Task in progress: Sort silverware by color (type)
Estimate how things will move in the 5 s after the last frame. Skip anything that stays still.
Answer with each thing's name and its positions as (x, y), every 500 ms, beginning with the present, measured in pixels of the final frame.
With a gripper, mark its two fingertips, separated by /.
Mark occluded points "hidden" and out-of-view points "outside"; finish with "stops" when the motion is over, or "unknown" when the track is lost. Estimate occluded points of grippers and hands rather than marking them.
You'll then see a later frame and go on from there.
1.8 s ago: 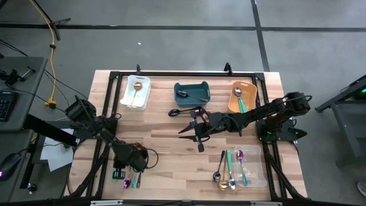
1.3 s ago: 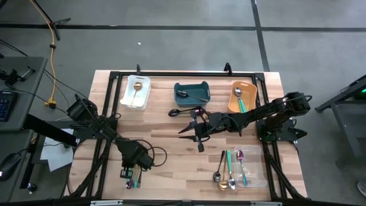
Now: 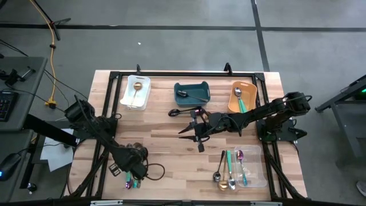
iridescent spoon: (131, 171) (132, 171) (134, 170) (137, 169) stops
robot's left gripper: (132, 159)/(126, 163) (131, 156)/(125, 159) (131, 157)/(126, 159) (129, 156)/(128, 157) (127, 154)/(127, 154) (131, 150)/(131, 150) (134, 145)/(134, 145) (136, 147)/(136, 147) (135, 154)/(134, 155) (131, 158)/(127, 163) (129, 154)/(125, 158)

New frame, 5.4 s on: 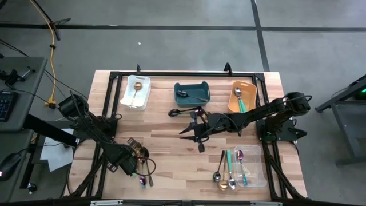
teal-handled silver spoon: (129, 160) (131, 159) (141, 145) (148, 130) (151, 123) (158, 120) (168, 120) (174, 120) (175, 120) (182, 116) (192, 113)
iridescent spoon: (143, 169) (156, 160) stops
robot's left gripper: (126, 155)/(124, 157) (122, 160)/(122, 160) (147, 150)/(147, 150) (158, 125)/(158, 126) (160, 123)/(160, 123) (166, 121)/(166, 121) (175, 124)/(175, 124) (179, 124)/(179, 124) (179, 125)/(179, 125) (172, 119)/(172, 123) (159, 114)/(159, 119)
robot's right gripper: (180, 138)/(179, 134) (180, 138)/(179, 134) (180, 138)/(179, 134) (181, 138)/(180, 135) (179, 132)/(179, 129) (174, 126)/(174, 122) (173, 125)/(174, 114) (173, 127)/(174, 117) (175, 123)/(175, 121) (183, 118)/(184, 116) (193, 113)/(193, 112)

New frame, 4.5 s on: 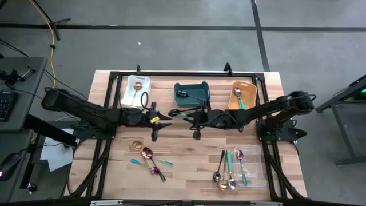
teal-handled silver spoon: (182, 116) (192, 113) (207, 109) (230, 104) (239, 102) stops
robot's left gripper: (172, 119)/(172, 123) (159, 114)/(159, 119) stops
robot's right gripper: (183, 118)/(184, 116) (193, 113)/(193, 112) (207, 100)/(208, 99) (237, 86)/(238, 85) (242, 90)/(243, 90) (243, 93)/(245, 92) (242, 93)/(244, 93) (242, 94)/(244, 93) (238, 93)/(245, 92) (210, 98)/(216, 94) (184, 114)/(188, 107)

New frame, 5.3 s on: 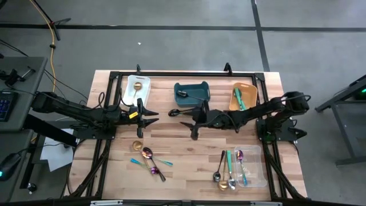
robot's left gripper: (159, 114)/(159, 119) (159, 114)/(159, 119) (159, 115)/(159, 119) (159, 115)/(159, 119) (159, 115)/(159, 119) (159, 115)/(159, 119) (159, 115)/(159, 119) (159, 115)/(159, 119) (159, 115)/(159, 120) (159, 142)/(157, 146) (161, 151)/(159, 155)

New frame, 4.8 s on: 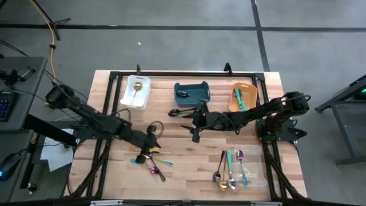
iridescent spoon: (157, 158) (157, 158) (158, 158) (157, 156) (155, 136) (158, 111) (168, 111) (173, 112) stops
robot's left gripper: (161, 148)/(159, 153) (158, 156)/(157, 160) (159, 155)/(157, 159) (157, 155)/(157, 156) (157, 135)/(157, 135) (160, 107)/(160, 107) (172, 109)/(172, 109) (175, 110)/(175, 110) stops
robot's right gripper: (181, 126)/(182, 118) (181, 126)/(183, 118) (181, 126)/(183, 118) (181, 126)/(183, 118) (181, 125)/(182, 117) (177, 117)/(179, 111) (175, 109)/(179, 104) stops

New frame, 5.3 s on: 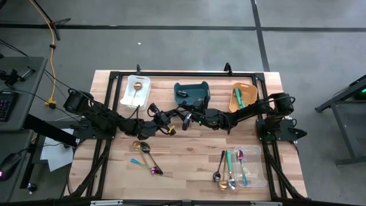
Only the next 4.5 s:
iridescent spoon: (173, 111) (174, 112) (175, 110) (175, 109) (176, 108) (177, 105) (187, 111) (191, 122) (191, 124) (190, 112)
robot's left gripper: (175, 110)/(175, 110) (176, 111)/(176, 111) (174, 108)/(174, 108) (172, 107)/(172, 107) (173, 109)/(173, 109) (174, 108)/(175, 109) (168, 114)/(169, 120) (158, 116)/(158, 123) (156, 122)/(156, 129) (160, 118)/(160, 125)
robot's right gripper: (175, 110)/(179, 104) (175, 109)/(179, 104) (176, 106)/(180, 102) (176, 107)/(180, 102) (176, 102)/(180, 98) (179, 100)/(179, 100) (186, 103)/(186, 103) (189, 124)/(189, 124) (189, 126)/(189, 126) (188, 100)/(188, 100)

